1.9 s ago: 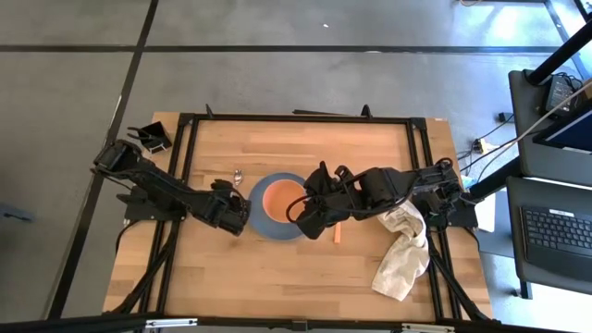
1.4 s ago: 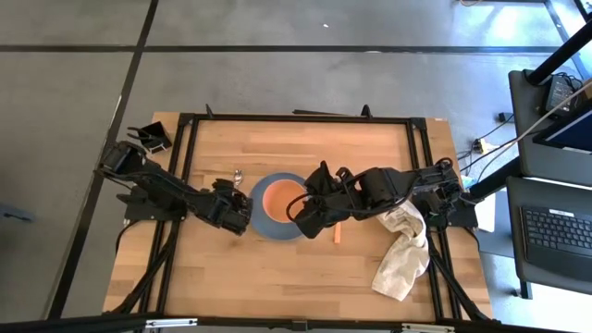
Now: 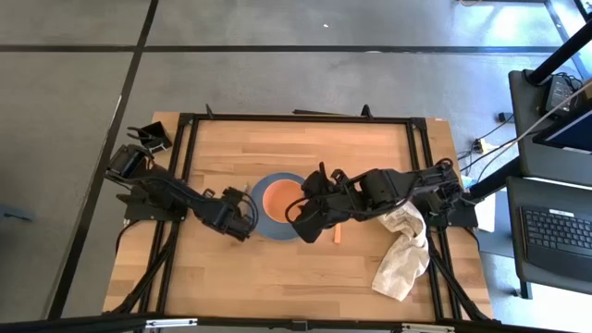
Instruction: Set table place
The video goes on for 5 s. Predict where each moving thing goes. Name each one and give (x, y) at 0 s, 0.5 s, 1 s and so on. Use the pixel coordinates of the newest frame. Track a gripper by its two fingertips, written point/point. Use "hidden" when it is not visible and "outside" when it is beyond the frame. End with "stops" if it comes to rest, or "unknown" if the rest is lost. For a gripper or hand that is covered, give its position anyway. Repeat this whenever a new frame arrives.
metal spoon with purple handle: (234, 203) hidden hidden hidden hidden (224, 212) (224, 212) (224, 212) (224, 212) (224, 213) (224, 217)
robot's left gripper: (233, 205)/(234, 206) (226, 200)/(226, 200) (217, 209)/(223, 214) (223, 208)/(230, 215) (214, 212)/(222, 218) (219, 213)/(226, 219) (220, 215)/(226, 222) (223, 211)/(229, 218) (225, 211)/(231, 218) (227, 211)/(229, 213) (226, 216)/(227, 218)
robot's right gripper: (300, 208)/(308, 199) (296, 211)/(303, 201) (298, 220)/(304, 209) (298, 221)/(305, 210) (295, 220)/(303, 211) (286, 216)/(294, 208) stops

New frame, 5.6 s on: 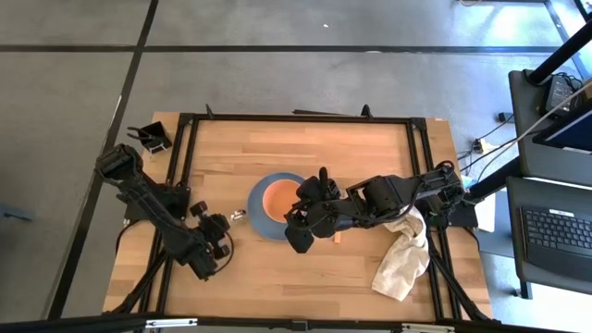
metal spoon with purple handle: (224, 221) (240, 214) (265, 197) (269, 193) (276, 197) hidden hidden hidden (275, 199) stops
robot's left gripper: (225, 222)/(226, 224) (241, 212)/(242, 214) (267, 197)/(268, 199) (270, 194)/(270, 196) (272, 200)/(272, 202) (277, 200)/(276, 205) (286, 191)/(285, 201) (279, 173)/(282, 184) (243, 130)/(248, 141) (186, 89)/(194, 98) (162, 93)/(169, 99)
robot's right gripper: (285, 216)/(293, 207) (285, 216)/(293, 207) (282, 216)/(289, 206) (291, 181)/(299, 172) (291, 178)/(299, 167) (291, 177)/(299, 167) (291, 178)/(299, 167) (309, 211)/(312, 198) (320, 175)/(323, 162) (336, 109)/(340, 100) (332, 84)/(336, 75)

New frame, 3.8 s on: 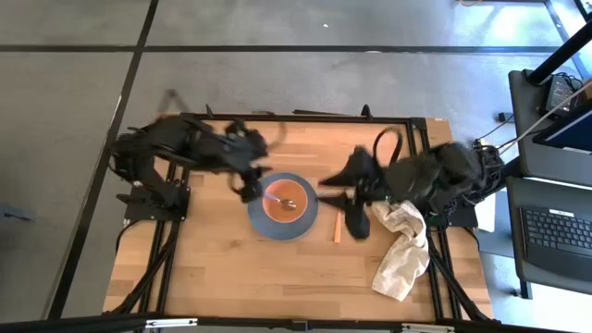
robot's left gripper: (268, 158)/(271, 170) (198, 93)/(204, 102) (147, 82)/(154, 89) (170, 103)/(175, 109) (189, 116)/(192, 122) (205, 133)/(208, 138) (209, 141)/(212, 146) (219, 149)/(220, 154) (223, 153)/(225, 158) (227, 157)/(228, 163) (231, 163)/(232, 168)
robot's right gripper: (315, 202)/(317, 188) (336, 122)/(341, 112) (357, 80)/(360, 70) (319, 92)/(319, 85) (328, 125)/(326, 117) (359, 147)/(356, 139) (376, 162)/(372, 153) (382, 166)/(378, 158) (384, 166)/(381, 158) (382, 166)/(379, 159) (375, 170)/(373, 163)

